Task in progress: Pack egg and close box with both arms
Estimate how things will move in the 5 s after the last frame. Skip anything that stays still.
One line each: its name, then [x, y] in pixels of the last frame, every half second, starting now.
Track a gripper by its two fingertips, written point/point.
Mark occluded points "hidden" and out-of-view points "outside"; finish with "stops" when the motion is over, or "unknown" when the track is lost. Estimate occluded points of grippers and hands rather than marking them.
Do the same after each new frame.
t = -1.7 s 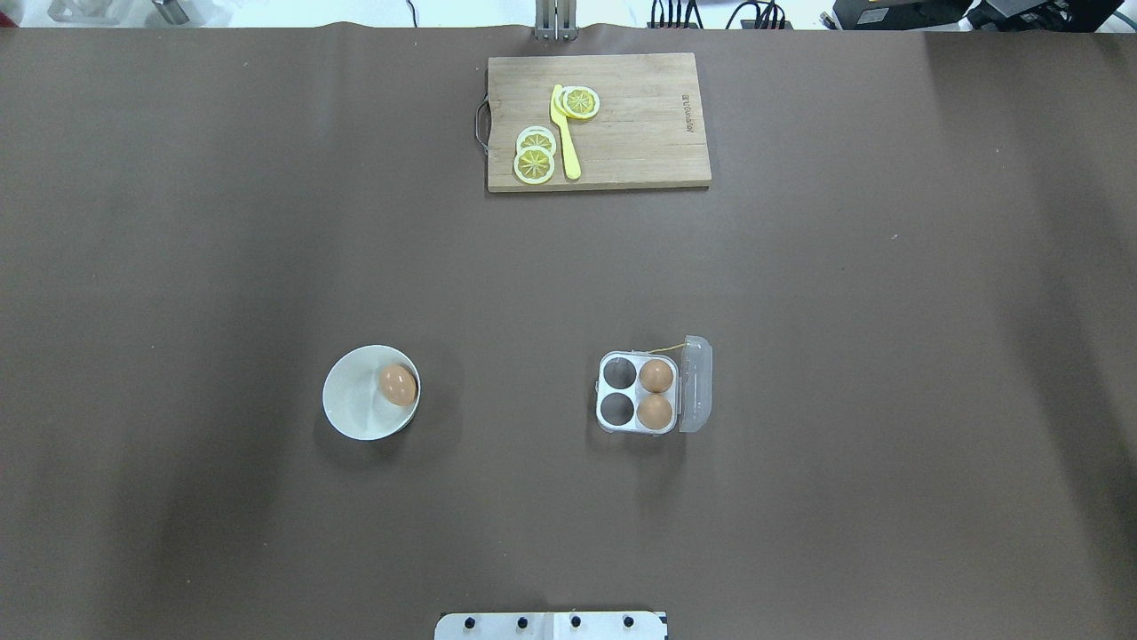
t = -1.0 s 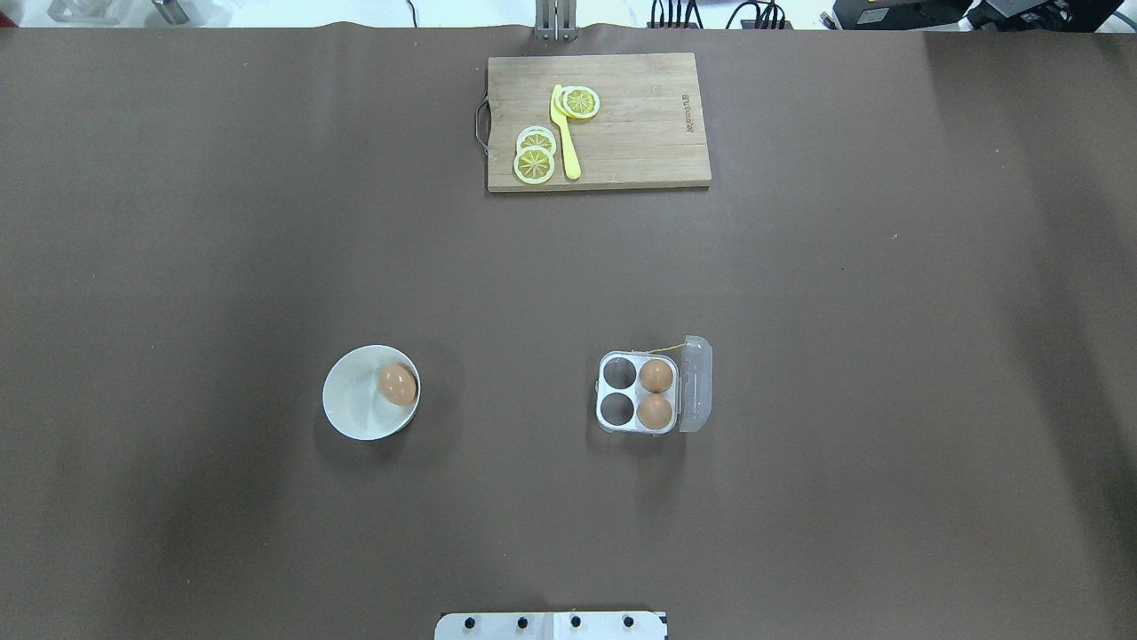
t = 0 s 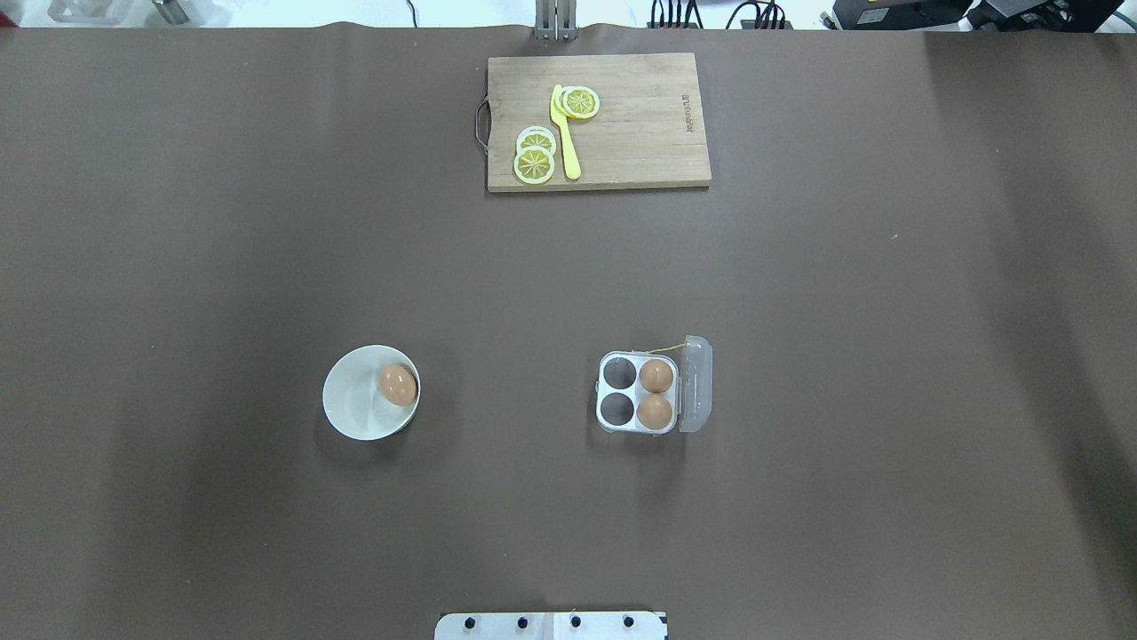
robot's left gripper: outside outside [70, 263]/[145, 230] [232, 333]/[302, 295] [307, 391]/[370, 353] [331, 402]/[385, 371] [341, 399]/[391, 370] [353, 396]/[400, 369] [361, 402]/[405, 378] [367, 402]/[403, 382] [374, 388]/[405, 372]
robot's right gripper: outside outside [1092, 242]/outside [1070, 241]/outside stops

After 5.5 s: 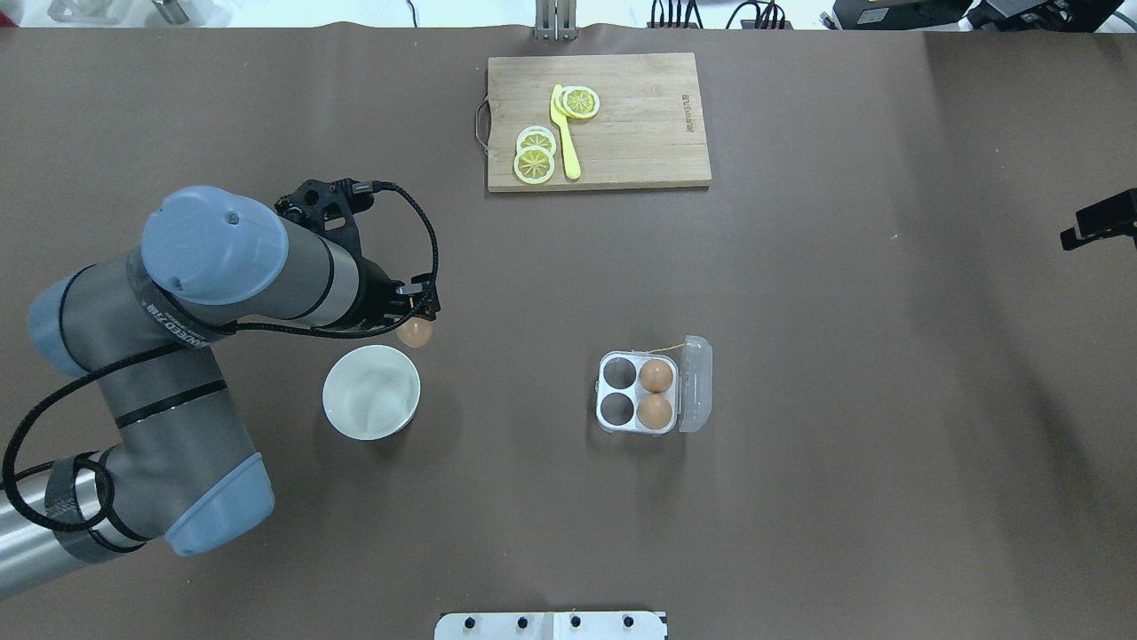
brown egg: [414, 329] [493, 330] [561, 334] [600, 363] [624, 397] [627, 401] [620, 408] stops
robot's left gripper: [398, 321]/[432, 312] [492, 308]/[523, 312] [550, 330]/[577, 342] [595, 356]/[619, 375] [619, 390]/[644, 410] [621, 390]/[646, 411] [620, 388]/[646, 410] [617, 386]/[648, 412] [618, 358]/[646, 378] [568, 284]/[607, 302] [410, 205]/[471, 217]
robot's right gripper: [1067, 241]/[1135, 242] [1067, 241]/[1134, 242] [1066, 241]/[1134, 241] [1065, 240]/[1133, 241] [1065, 240]/[1133, 241] [1063, 238]/[1131, 239] [1061, 236]/[1129, 237] [1061, 235]/[1129, 236] [1058, 231]/[1125, 232] [1025, 222]/[1091, 226] [969, 234]/[1032, 243]

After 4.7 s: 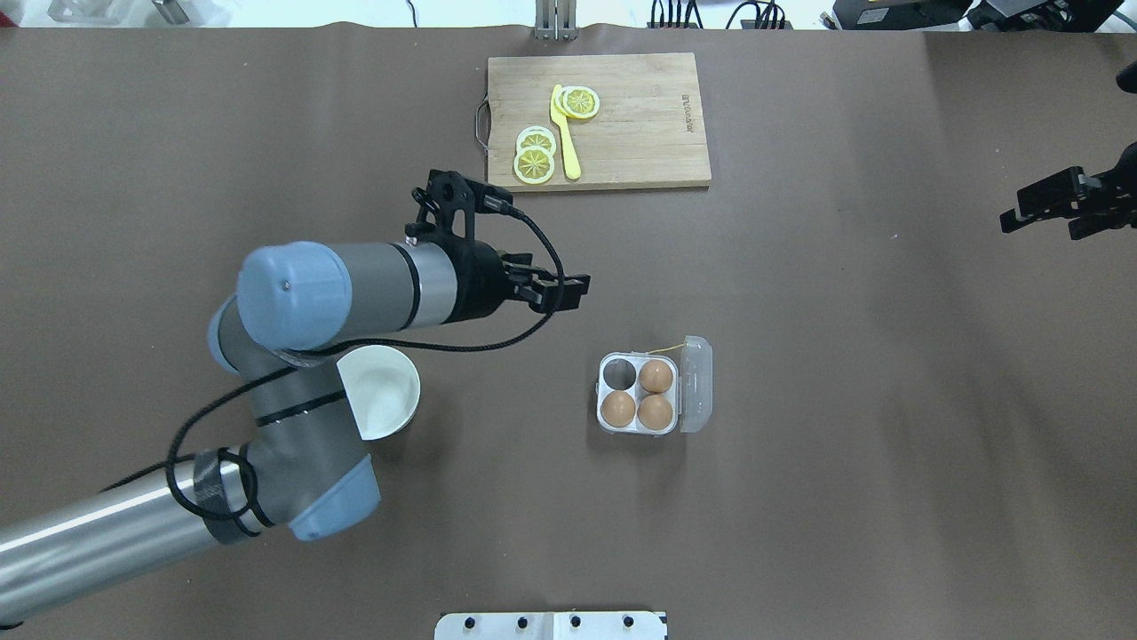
robot's left gripper: [535, 261]/[585, 281] [344, 182]/[405, 188] [154, 165]/[212, 164] [3, 168]/[59, 175] outside outside outside outside outside outside outside
robot's right gripper: [1007, 224]/[1071, 230] [954, 240]/[1016, 251] [876, 281]/[925, 293] [825, 334]/[826, 335] [732, 371]/[732, 371] [658, 400]/[658, 400] [623, 372]/[623, 372] [667, 277]/[694, 285] [782, 189]/[856, 198] [975, 134]/[1051, 129] outside

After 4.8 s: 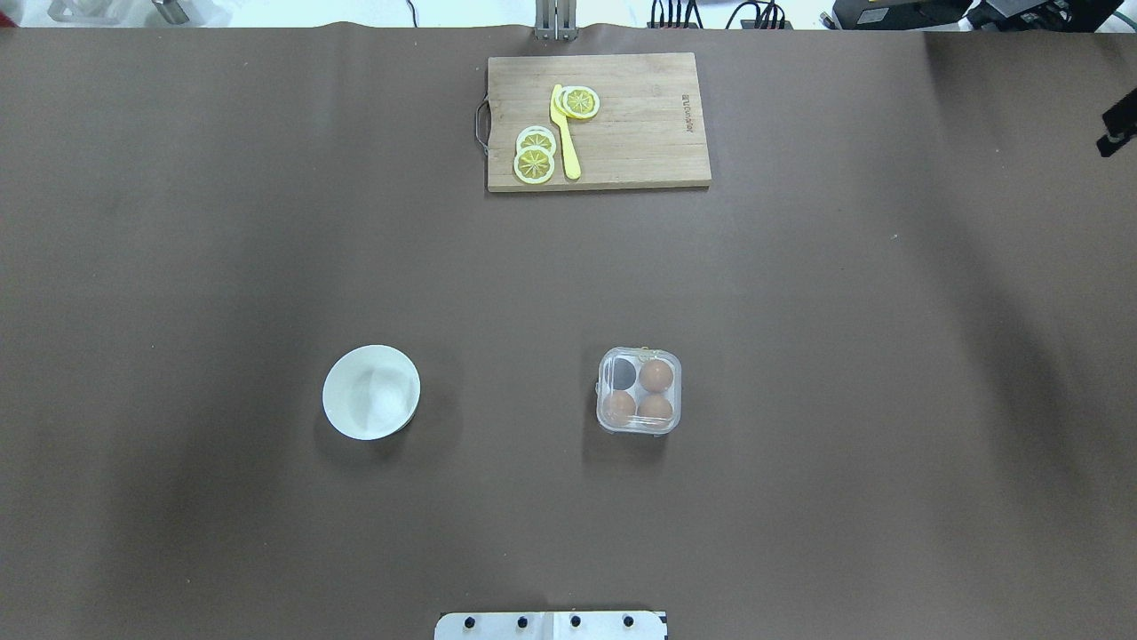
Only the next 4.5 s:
robot's right gripper: [1100, 150]/outside outside outside stops

